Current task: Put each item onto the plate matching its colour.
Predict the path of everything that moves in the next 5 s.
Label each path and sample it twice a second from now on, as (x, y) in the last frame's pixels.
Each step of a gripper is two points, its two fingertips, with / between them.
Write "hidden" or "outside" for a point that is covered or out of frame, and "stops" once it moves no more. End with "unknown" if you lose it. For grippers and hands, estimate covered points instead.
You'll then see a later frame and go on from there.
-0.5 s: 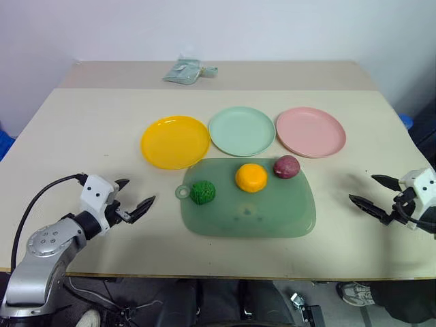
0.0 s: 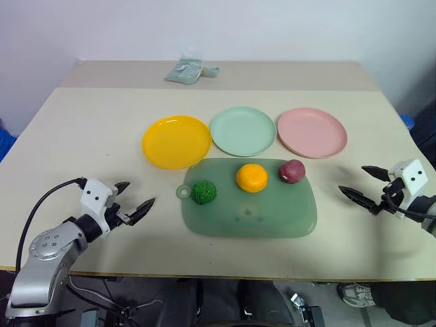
bumpy green vegetable: (203, 192) (205, 192) (206, 191) (216, 173) (226, 153) (237, 132) (237, 133) (237, 134) (237, 136) hidden (236, 135)
orange fruit: (251, 178) (253, 178) (255, 178) (255, 178) (255, 178) (255, 178) (258, 178) (259, 175) (260, 168) (262, 167) (265, 165)
left gripper: (130, 183)/(155, 198) (167, 181)/(184, 202) (204, 180)/(213, 206) (211, 164)/(223, 182) (221, 146)/(235, 157) (230, 127)/(247, 131) (245, 156)/(254, 183) (261, 163)/(266, 178) (211, 127)/(222, 135) (241, 140)/(253, 158) (257, 154)/(270, 178)
right gripper: (361, 167)/(339, 186) (335, 180)/(315, 204) (309, 193)/(292, 221) (301, 187)/(281, 214) (296, 175)/(274, 202) (291, 164)/(267, 190) (304, 179)/(283, 208) (305, 178)/(282, 207) (304, 178)/(282, 206) (301, 180)/(279, 207) (299, 181)/(278, 208)

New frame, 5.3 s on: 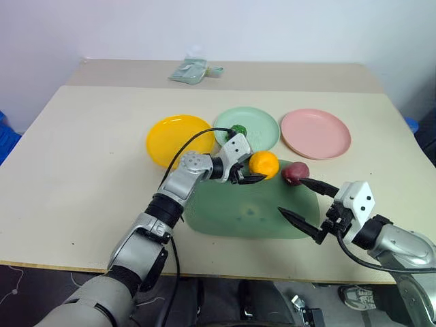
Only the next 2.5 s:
orange fruit: (264, 165) (172, 122) (170, 134) stops
dark red round fruit: (296, 174) (298, 174) (295, 174) (294, 164) (302, 138) (315, 136)
left gripper: (256, 155)/(267, 176) (164, 123)/(183, 127) (157, 131)/(180, 136) (186, 155)/(204, 173) (208, 172)/(223, 200) (177, 156)/(198, 178)
right gripper: (298, 179)/(277, 207) (301, 171)/(279, 198) (305, 161)/(281, 183) (304, 154)/(281, 170) (313, 131)/(290, 139) (330, 131)/(303, 146)

